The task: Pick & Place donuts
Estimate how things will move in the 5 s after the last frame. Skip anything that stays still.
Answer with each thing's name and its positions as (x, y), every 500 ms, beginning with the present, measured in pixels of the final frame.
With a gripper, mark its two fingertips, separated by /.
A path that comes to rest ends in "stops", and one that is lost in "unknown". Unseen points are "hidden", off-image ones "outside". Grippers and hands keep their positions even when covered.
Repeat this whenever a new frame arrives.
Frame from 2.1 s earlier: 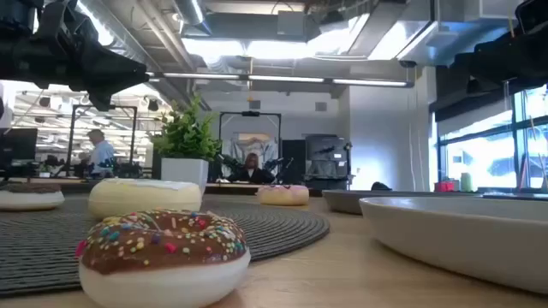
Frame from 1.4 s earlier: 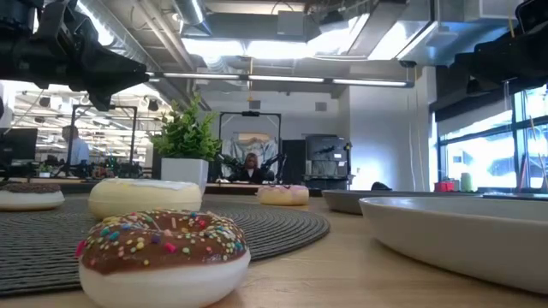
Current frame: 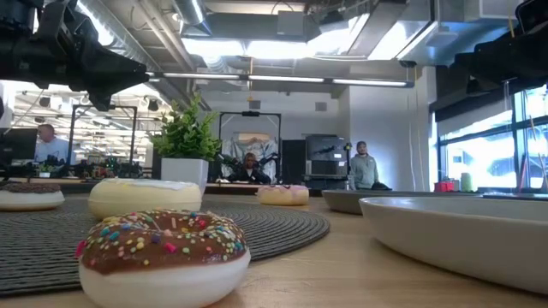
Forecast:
robot's right gripper: (476, 49)/(458, 57) (476, 48)/(458, 57) (476, 48)/(458, 57) (495, 33)/(470, 49) (491, 0)/(456, 26) (489, 4)/(455, 29) outside/(455, 21) (460, 22)/(440, 44) (434, 48)/(424, 67) (377, 78)/(380, 91) (314, 141)/(323, 147)

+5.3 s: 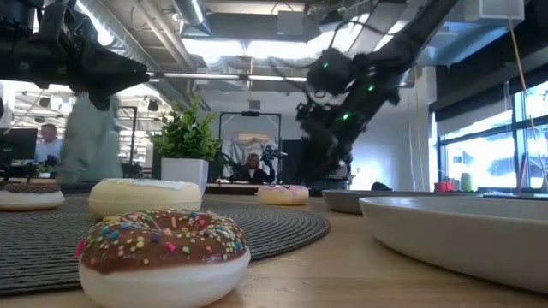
pink donut with chocolate drizzle: (283, 195) (280, 195) (293, 184) (338, 166) (376, 173) (374, 178) (379, 187) stops
robot's left gripper: (149, 78)/(147, 71) (149, 78)/(147, 71) (149, 77)/(147, 71) (149, 78)/(147, 71) (149, 78)/(147, 72) (149, 78)/(147, 72) (149, 78)/(147, 72) (149, 78)/(147, 72) (151, 78)/(150, 71) (158, 51)/(152, 43) (193, 84)/(183, 74)
robot's right gripper: (295, 184)/(305, 186) (292, 196)/(300, 197) (295, 185)/(296, 185) (366, 138)/(366, 138) (389, 162)/(389, 162) (387, 168)/(387, 168) (389, 170)/(392, 172) (362, 127)/(361, 132) (366, 88)/(360, 96) (387, 60)/(379, 69) (379, 71)/(374, 78)

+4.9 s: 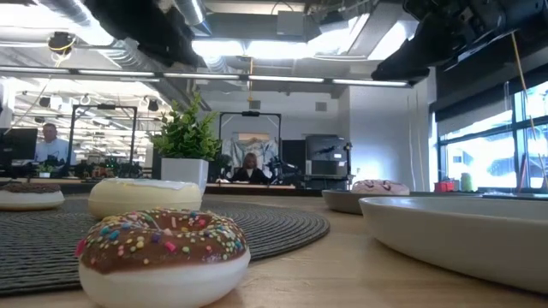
pale yellow donut with white icing: (145, 200) (146, 199) (146, 198) (156, 200) (158, 200) (160, 199) (179, 189) (255, 136) (330, 83) (354, 127) (366, 168)
chocolate donut with rainbow sprinkles: (164, 259) (165, 259) (166, 259) (190, 256) (197, 254) (204, 253) (212, 253) (199, 259) (186, 266) stops
robot's left gripper: (198, 65)/(189, 56) (163, 170)/(153, 165) (160, 193)/(149, 190) (173, 193)/(158, 191) (170, 194)/(155, 191) (180, 190)/(167, 191) (171, 192)/(165, 192) (197, 133)/(196, 132) (337, 68)/(337, 68) (386, 139)/(386, 139) (379, 165)/(379, 166)
robot's right gripper: (378, 70)/(373, 76) (383, 78)/(378, 85) (383, 80)/(379, 87) (383, 80)/(379, 87) (384, 81)/(379, 87) (384, 81)/(379, 87) (384, 81)/(379, 87) (384, 81)/(379, 87) (376, 87)/(375, 91) (376, 93)/(377, 95) (378, 97)/(379, 98)

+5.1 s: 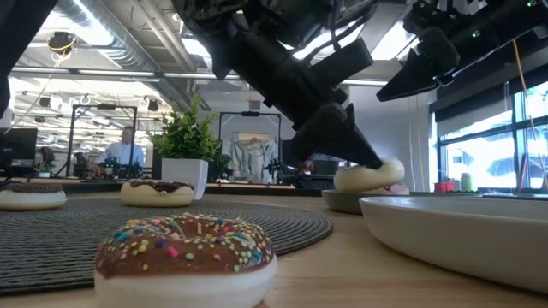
pale yellow donut with white icing: (369, 176) (365, 191) (366, 187) (361, 193) stops
yellow donut with dark chocolate glaze: (158, 193) (158, 193) (158, 193) (158, 193) (158, 193) (158, 193) (158, 193) (165, 187) (182, 170) (200, 153) (251, 125)
robot's left gripper: (378, 165)/(378, 166) (374, 185)/(374, 186) (375, 180)/(375, 180) (368, 184)/(370, 189) (346, 169)/(347, 174) (223, 160)/(224, 160) (171, 177)/(169, 179) (176, 173)/(175, 177) (172, 187)/(169, 194) (169, 190)/(169, 191) (261, 119)/(261, 119)

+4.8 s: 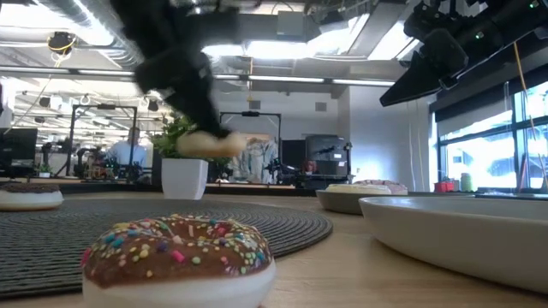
yellow donut with dark chocolate glaze: (211, 143) (268, 142) (281, 171) (283, 183) (286, 185) (289, 187) (288, 190) (288, 191) (288, 194) (292, 197) (314, 145)
robot's left gripper: (225, 138)/(225, 138) (282, 125)/(282, 125) (292, 175)/(292, 176) (290, 178)/(292, 180) (288, 173)/(291, 177) (279, 135)/(282, 134) (264, 84)/(264, 78) (250, 23)/(249, 12) stops
robot's right gripper: (381, 101)/(382, 103) (379, 98)/(380, 100) (380, 99)/(381, 101) (380, 99)/(381, 101) (380, 99)/(382, 102) (369, 79)/(370, 84) (326, 110)/(329, 116) (293, 154)/(301, 159) (295, 189)/(306, 192) (299, 191)/(302, 192) (321, 139)/(321, 139)

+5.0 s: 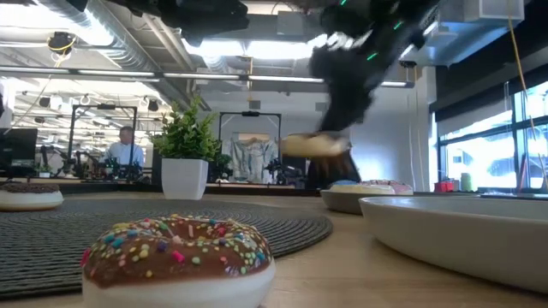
yellow donut with dark chocolate glaze: (314, 145) (371, 163) (428, 182) (428, 185) (428, 187) (428, 193) stops
chocolate donut with rainbow sprinkles: (178, 269) (178, 269) (178, 269) (178, 269) (178, 269) (178, 269) (178, 269) (178, 269) (178, 269) (170, 268) (234, 173)
robot's left gripper: (250, 24)/(248, 14) (250, 24)/(248, 14) (248, 29)/(246, 20) (248, 30)/(246, 20) (255, 37)/(252, 23) (266, 57)/(251, 38) (265, 107)/(234, 81) (226, 229)/(179, 234) (231, 226)/(186, 229) (216, 232)/(193, 235) (252, 151)/(251, 151)
robot's right gripper: (321, 139)/(321, 139) (422, 156)/(422, 156) (432, 177)/(432, 178) (434, 179)/(434, 180) (434, 178)/(435, 181) (428, 177)/(431, 181) (411, 168)/(415, 172) (406, 165)/(411, 169) (407, 165)/(411, 169) (407, 166)/(411, 170) (401, 155)/(405, 159)

